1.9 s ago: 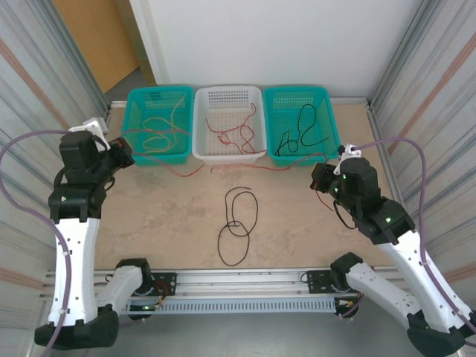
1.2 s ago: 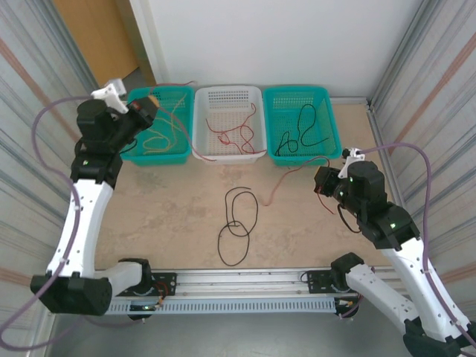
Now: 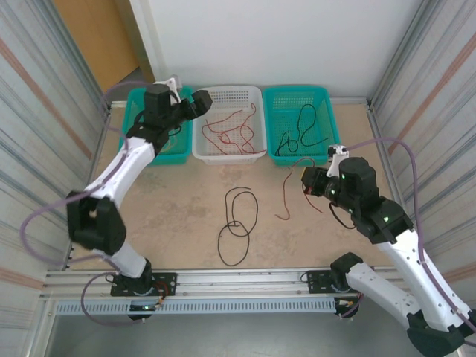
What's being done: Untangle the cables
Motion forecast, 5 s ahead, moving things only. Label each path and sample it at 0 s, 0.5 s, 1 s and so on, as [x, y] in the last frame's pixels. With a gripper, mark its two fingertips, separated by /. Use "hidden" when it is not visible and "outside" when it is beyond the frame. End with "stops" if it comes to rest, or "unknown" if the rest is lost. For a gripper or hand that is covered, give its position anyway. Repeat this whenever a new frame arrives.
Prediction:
red cable: [298, 187] [274, 159] [261, 125] [254, 111] [246, 124] [239, 134] [235, 135] stops
black cable: [234, 240] [234, 240] [234, 240] [234, 240] [234, 240] [234, 240] [234, 240] [234, 237] [231, 208] [228, 175] [231, 178]
robot's left gripper: [191, 105]/[209, 98] [172, 166]/[191, 165] [176, 187]/[193, 185] [177, 192]/[193, 190] [179, 193]/[195, 192] [182, 195]/[198, 194] [211, 220]/[223, 222] [224, 226]/[228, 227] [220, 190]/[221, 190] [206, 164]/[207, 165] [210, 167]/[211, 167]
robot's right gripper: [304, 170]/[304, 170] [283, 142]/[283, 142] [265, 103]/[266, 103] [261, 83]/[261, 83] [254, 78]/[254, 78] [240, 113]/[250, 115] [263, 181]/[273, 180] [271, 186]/[283, 186] [266, 184]/[279, 184] [244, 184]/[260, 179] [247, 182]/[248, 181]

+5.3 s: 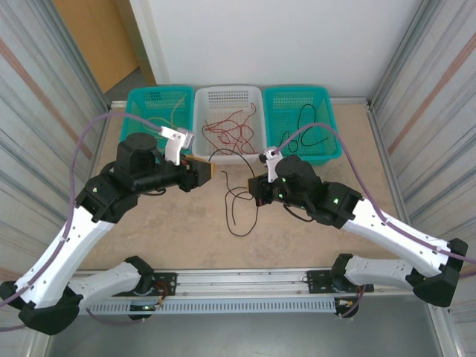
black cable: [234, 175] [252, 159] [267, 145] [277, 134] [287, 122] [302, 106] [316, 91] [314, 101] [308, 117] [295, 132] [292, 138]
robot's left gripper: [207, 163]/[215, 167] [211, 172]/[225, 178] [229, 182]/[241, 187] [236, 186]/[248, 191] [231, 193]/[243, 197] [227, 195]/[239, 199] [225, 195]/[237, 198] [222, 194]/[235, 198] [217, 197]/[230, 201] [217, 197]/[230, 201] [221, 195]/[233, 198]
robot's right gripper: [248, 181]/[249, 181] [267, 166]/[267, 166] [275, 159]/[275, 159] [277, 158]/[277, 158] [291, 140]/[292, 140] [309, 117]/[309, 117] [319, 105]/[320, 105] [326, 98]/[326, 98] [318, 100]/[321, 103] [302, 116]/[310, 121] [263, 183]/[275, 184]

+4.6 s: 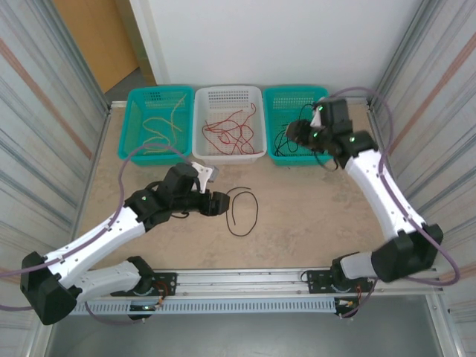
black cable: [241, 210] [241, 210] [241, 210] [241, 210] [238, 210] [235, 203] [231, 191] [226, 183] [224, 179] [223, 161] [225, 160]
robot's left gripper: [217, 198]/[230, 202] [221, 193]/[234, 196] [215, 192]/[228, 194] [207, 192]/[220, 193] [203, 192]/[216, 193] [208, 195]/[220, 195] [211, 194]/[224, 194] [203, 170]/[215, 171] [209, 164]/[210, 164] [208, 151]/[209, 151] [210, 152]/[210, 152]
robot's right gripper: [290, 132]/[299, 136] [262, 189]/[275, 190] [257, 209]/[267, 210] [250, 221]/[257, 222] [253, 223]/[253, 223] [248, 193]/[248, 193] [249, 181]/[249, 181] [243, 185]/[243, 185] [242, 185]/[242, 185] [238, 187]/[255, 184] [239, 182]/[254, 180]

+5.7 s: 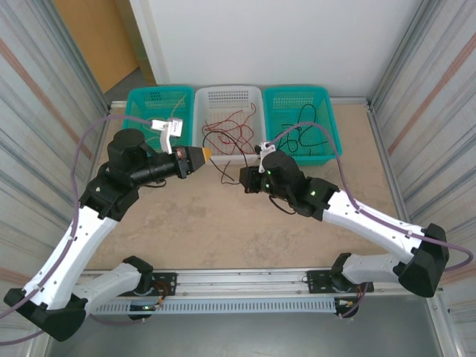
black cable: [226, 158] [232, 166] [244, 170] [278, 143] [289, 137] [293, 138] [296, 139] stops
robot's left gripper: [210, 153]/[211, 153] [198, 148]/[198, 148] [198, 166]/[199, 166] [193, 165]/[211, 174] [198, 175]/[215, 182] [203, 175]/[220, 181] [214, 157]/[234, 161] [183, 148]/[207, 148] [132, 160]/[161, 156] [118, 180]/[145, 174] [120, 175]/[146, 168]
robot's right gripper: [241, 171]/[243, 171] [255, 182]/[255, 182] [273, 179]/[273, 179] [298, 155]/[299, 155] [315, 110]/[315, 110] [308, 113]/[320, 119] [284, 159]/[301, 162] [283, 172]/[309, 170] [308, 163]/[337, 165] [332, 167]/[359, 174] [330, 166]/[356, 172]

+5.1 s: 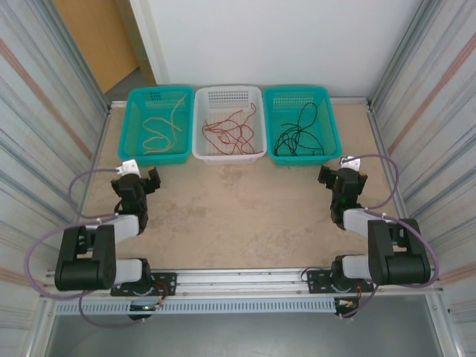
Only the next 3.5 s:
robot's left gripper: [124, 176]/[150, 169] [136, 173]/[162, 170] [138, 169]/[163, 167] stops
robot's right gripper: [329, 166]/[355, 172] [326, 169]/[353, 174] [318, 169]/[342, 171] [319, 163]/[344, 166] stops

